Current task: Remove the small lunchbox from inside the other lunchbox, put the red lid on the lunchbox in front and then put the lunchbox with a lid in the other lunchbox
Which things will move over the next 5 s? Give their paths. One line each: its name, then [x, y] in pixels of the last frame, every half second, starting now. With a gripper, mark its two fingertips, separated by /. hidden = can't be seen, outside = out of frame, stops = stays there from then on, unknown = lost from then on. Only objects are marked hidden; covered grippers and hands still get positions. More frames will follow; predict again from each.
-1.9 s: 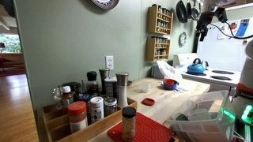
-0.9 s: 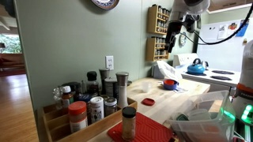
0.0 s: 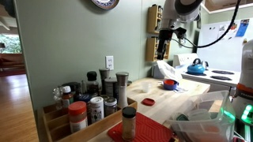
small clear plastic lunchbox: [146, 86] [146, 86] [146, 86] [146, 85] [145, 83] [145, 82] [146, 75] [159, 77] [165, 84] [166, 91] [166, 91]
gripper: [161, 60]/[159, 60] [152, 71]/[151, 74] [148, 77]/[147, 80] [146, 81]/[145, 83] [145, 83]/[145, 83] [144, 77]/[144, 77] [144, 71]/[144, 71] [158, 71]/[158, 71] [169, 83]/[168, 83] [165, 85]/[165, 85] [162, 82]/[159, 83]

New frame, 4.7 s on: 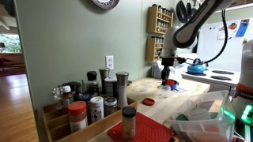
red lid: [148, 102] [148, 102] [148, 102] [148, 102] [148, 102] [148, 102] [147, 102] [147, 94] [147, 85] [147, 76] [146, 78]
gripper: [165, 84]/[163, 85] [160, 81]/[156, 82] [156, 86]/[151, 88] [156, 89]/[151, 91] [154, 95]/[150, 100] [151, 99]/[147, 104] [149, 100]/[145, 104] [147, 91]/[144, 94] [147, 77]/[145, 80] [148, 76]/[146, 79] [147, 79]/[146, 83]

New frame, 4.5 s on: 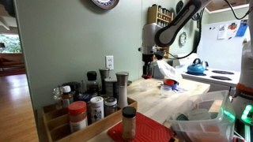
clear plastic lunchbox: [145, 86] [145, 86] [145, 86] [145, 86] [145, 86] [145, 86] [145, 86] [145, 86] [145, 85] [154, 79] [165, 77]
red lid: [147, 76] [146, 78] [145, 80] [145, 82] [145, 82] [145, 82] [145, 82] [145, 82] [144, 80] [154, 74] [166, 72]
gripper: [148, 75]/[146, 79] [147, 79]/[146, 82] [146, 80]/[145, 83] [145, 80]/[144, 84] [146, 81]/[145, 84] [146, 80]/[145, 84] [146, 80]/[145, 85] [146, 83]/[145, 86] [146, 82]/[145, 85] [155, 75]/[154, 78] [169, 73]/[167, 76]

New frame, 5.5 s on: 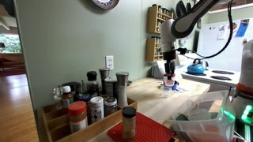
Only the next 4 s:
small clear plastic lunchbox: [166, 91] [166, 91] [164, 91] [162, 91] [158, 91] [153, 90] stops
clear plastic lunchbox: [169, 81] [167, 83] [164, 85] [162, 87] [158, 88] [154, 88] stops
red lid: [170, 75] [167, 78] [165, 80] [163, 82] [159, 82] [154, 82] stops
gripper: [172, 77]/[170, 79] [170, 79]/[166, 81] [170, 80]/[167, 83] [168, 84]/[164, 86] [161, 84]/[157, 86] [157, 84]/[152, 86] [155, 80]/[150, 82] [157, 70]/[154, 73] [158, 59]/[155, 60]

